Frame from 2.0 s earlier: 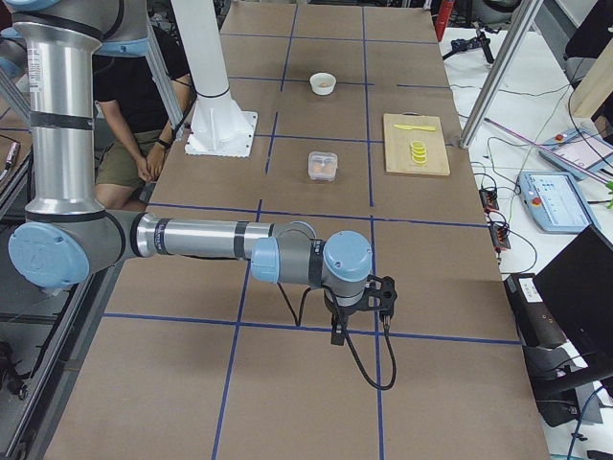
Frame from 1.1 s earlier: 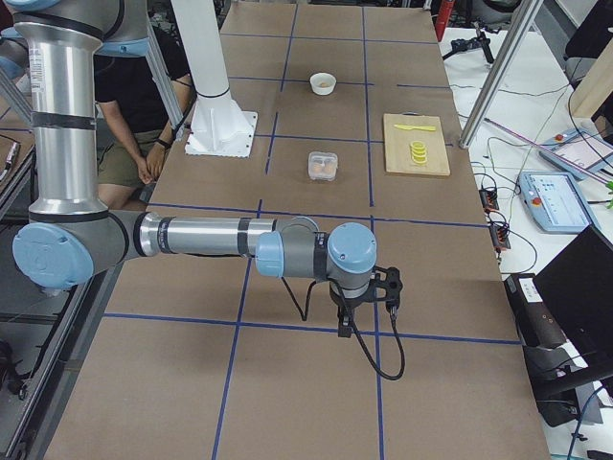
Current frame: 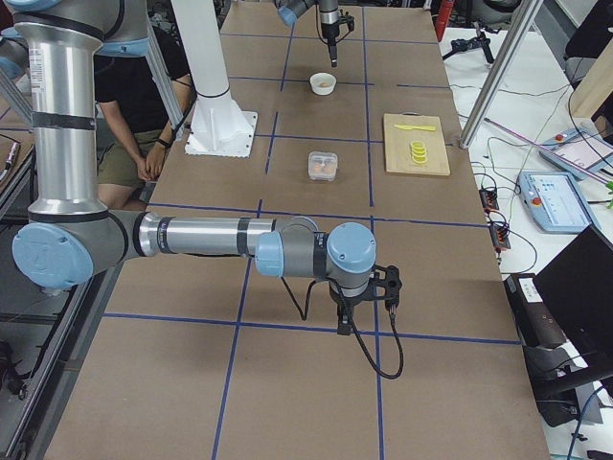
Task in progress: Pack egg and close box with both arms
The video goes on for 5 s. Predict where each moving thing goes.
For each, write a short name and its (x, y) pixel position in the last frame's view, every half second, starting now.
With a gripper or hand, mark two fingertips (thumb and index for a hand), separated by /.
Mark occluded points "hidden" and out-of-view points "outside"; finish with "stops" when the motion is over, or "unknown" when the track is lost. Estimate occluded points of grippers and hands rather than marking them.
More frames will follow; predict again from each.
left gripper: (334, 67)/(334, 64) (333, 79)/(333, 75) (329, 82)/(329, 78) (326, 85)/(326, 81) stops

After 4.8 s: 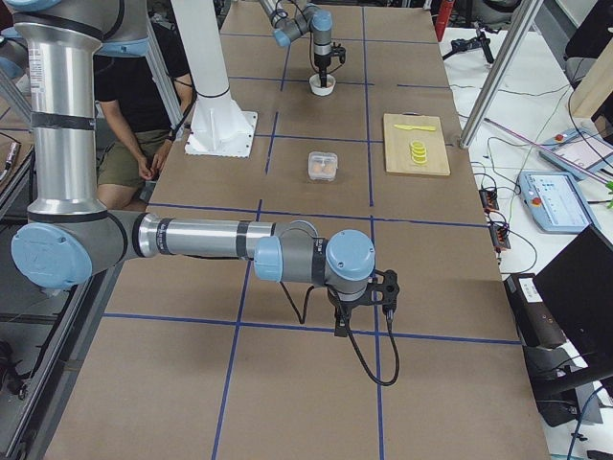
brown egg: (324, 85) (325, 85) (326, 84) (328, 83) (334, 86) (341, 89) (335, 111) (327, 138) (321, 151) (318, 156) (318, 159)
left gripper: (324, 87)/(324, 84) (325, 86)/(325, 83) (326, 85)/(326, 82) (328, 84)/(328, 81) (334, 88)/(334, 84) (340, 92)/(340, 88) (334, 115)/(334, 110) (326, 141)/(326, 137) (323, 150)/(323, 146) (327, 146)/(327, 141) (338, 130)/(339, 127)
right gripper: (341, 336)/(341, 330) (340, 336)/(340, 329) (340, 335)/(340, 328) (339, 334)/(339, 328) (340, 333)/(340, 326) (341, 331)/(342, 324) (341, 330)/(342, 323) (340, 329)/(341, 322) (341, 328)/(341, 322) (342, 316)/(344, 309) (347, 274)/(349, 268)

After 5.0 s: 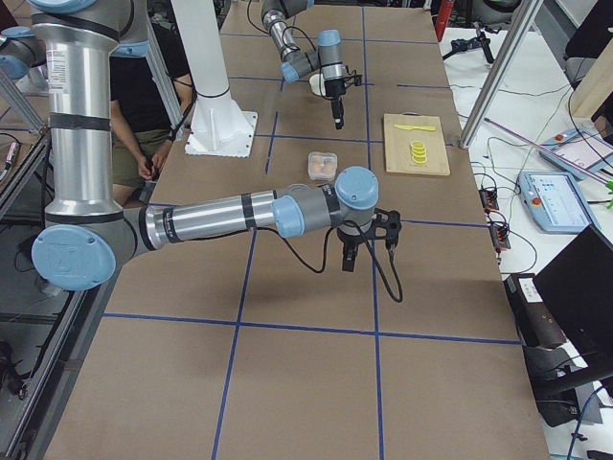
left gripper: (339, 129)/(340, 126) (355, 90)/(355, 86) (369, 53)/(369, 50) (371, 48)/(371, 45) (372, 44)/(372, 41) (372, 34)/(372, 31) (371, 24)/(371, 21) (371, 15)/(371, 12) outside outside outside
right gripper: (348, 271)/(350, 265) (337, 234)/(339, 229) (327, 198)/(329, 193) (328, 172)/(330, 168) (329, 146)/(331, 142) (340, 156)/(342, 152) (352, 170)/(354, 166) (361, 190)/(364, 185) (359, 238)/(361, 232) (356, 285)/(359, 278) (352, 318)/(354, 310)

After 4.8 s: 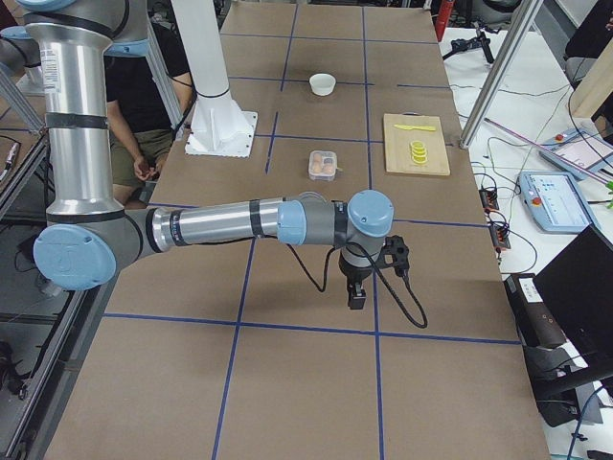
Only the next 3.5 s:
right gripper: (355, 310)/(357, 302) (349, 327)/(351, 319) (343, 344)/(344, 336) (339, 356)/(339, 349) stops
hand on the left: (153, 171)/(148, 178) (153, 171)/(149, 179) (153, 171)/(150, 179) (153, 170)/(150, 179) (153, 170)/(150, 178) (156, 164)/(153, 173) (161, 156)/(159, 164) (166, 147)/(164, 155)

